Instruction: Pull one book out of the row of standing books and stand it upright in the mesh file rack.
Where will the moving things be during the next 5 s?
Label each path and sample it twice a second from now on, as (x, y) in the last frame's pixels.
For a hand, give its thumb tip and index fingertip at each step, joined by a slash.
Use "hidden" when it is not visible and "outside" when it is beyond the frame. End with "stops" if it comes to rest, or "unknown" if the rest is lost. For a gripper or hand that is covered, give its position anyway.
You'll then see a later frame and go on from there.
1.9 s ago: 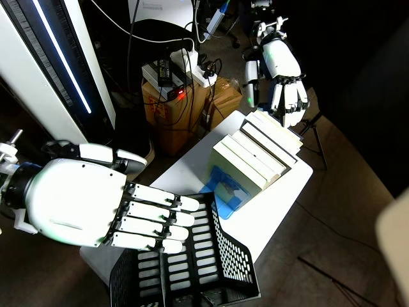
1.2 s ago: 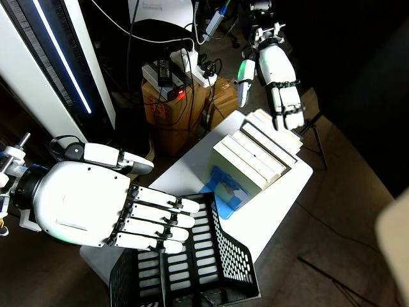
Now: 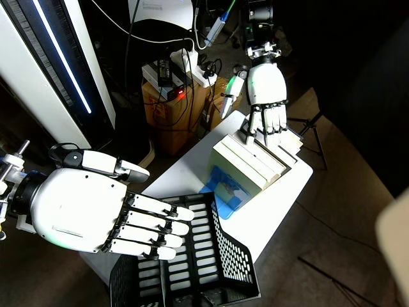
tan paperback book: (247, 164) (245, 161) (239, 155) (233, 149) (227, 144) (224, 142) stops
left robot hand: (149, 174)/(194, 215) (149, 175)/(192, 217) (147, 177)/(191, 219) (146, 178)/(189, 220) (145, 180)/(188, 222) (144, 181)/(187, 223) (147, 148)/(194, 175) (169, 139)/(211, 144) (197, 132)/(230, 123) (207, 117)/(235, 101) (213, 113)/(239, 94)
right robot hand: (222, 118)/(249, 144) (212, 114)/(243, 143) (205, 104)/(235, 135) (194, 95)/(222, 128) (181, 85)/(208, 120) (178, 82)/(201, 116) (208, 74)/(239, 100) (244, 80)/(279, 100) (270, 87)/(308, 102) (273, 87)/(311, 101) (277, 85)/(314, 100)

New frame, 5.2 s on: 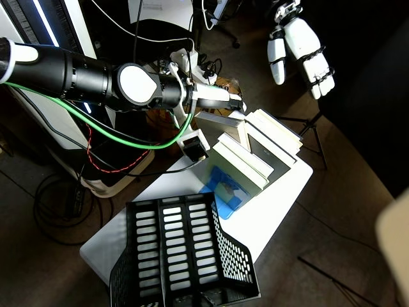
tan paperback book: (224, 141) (224, 141) (224, 141) (224, 141) (224, 141) (224, 143) (225, 145) (227, 148) (228, 150) (228, 152) (224, 149)
left robot hand: (214, 118)/(240, 99) (214, 113)/(238, 91) (213, 114)/(236, 93) (214, 125)/(237, 107) (214, 129)/(237, 111) (214, 131)/(237, 114) (213, 134)/(238, 116) (212, 139)/(238, 119) (212, 141)/(240, 122) (211, 142)/(236, 127) (209, 138)/(232, 127)
right robot hand: (280, 84)/(316, 98) (286, 79)/(323, 92) (286, 79)/(323, 92) (283, 84)/(320, 98) (281, 89)/(318, 104) (282, 92)/(319, 108) (285, 96)/(323, 113) (291, 104)/(332, 122) (292, 110)/(338, 131) (291, 112)/(342, 136) (295, 108)/(345, 131)

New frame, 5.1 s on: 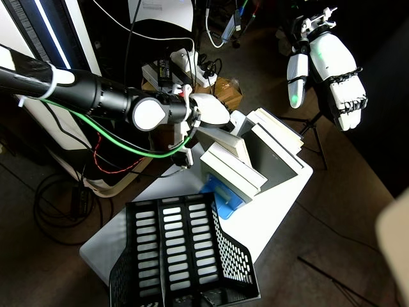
tan paperback book: (224, 149) (223, 147) (230, 147) (239, 150) (246, 155) (244, 169) (225, 179) (213, 194) (210, 213) (213, 233) (216, 249)
left robot hand: (208, 137)/(231, 127) (206, 132)/(228, 120) (207, 129)/(230, 113) (217, 127)/(240, 105) (228, 127)/(250, 99) (238, 134)/(256, 102) (226, 158)/(253, 115) (217, 182)/(238, 146) (210, 200)/(234, 177) (213, 219)/(241, 202) (216, 235)/(247, 223)
right robot hand: (295, 107)/(345, 130) (290, 109)/(336, 132) (288, 112)/(328, 135) (287, 112)/(328, 135) (287, 112)/(328, 135) (288, 113)/(331, 137) (285, 114)/(326, 137) (284, 111)/(324, 132) (282, 108)/(322, 129) stops

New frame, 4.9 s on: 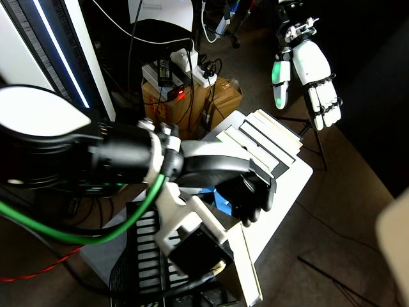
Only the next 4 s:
tan paperback book: (215, 248) (219, 252) (222, 256) (222, 254) (219, 249) (216, 243) stops
black mesh file rack: (182, 257) (186, 260) (189, 264) stops
left robot hand: (215, 234)/(246, 223) (219, 238)/(253, 225) (223, 241)/(260, 228) (220, 228)/(264, 207) (212, 203)/(266, 172) (204, 178)/(268, 136) (186, 157)/(249, 137) (168, 136)/(230, 138) (153, 120)/(215, 139)
right robot hand: (280, 109)/(319, 130) (280, 108)/(319, 130) (280, 108)/(319, 129) (279, 106)/(318, 127) (276, 104)/(317, 124) (274, 101)/(315, 122) (260, 87)/(305, 106) (246, 74)/(294, 91) (235, 63)/(286, 79)

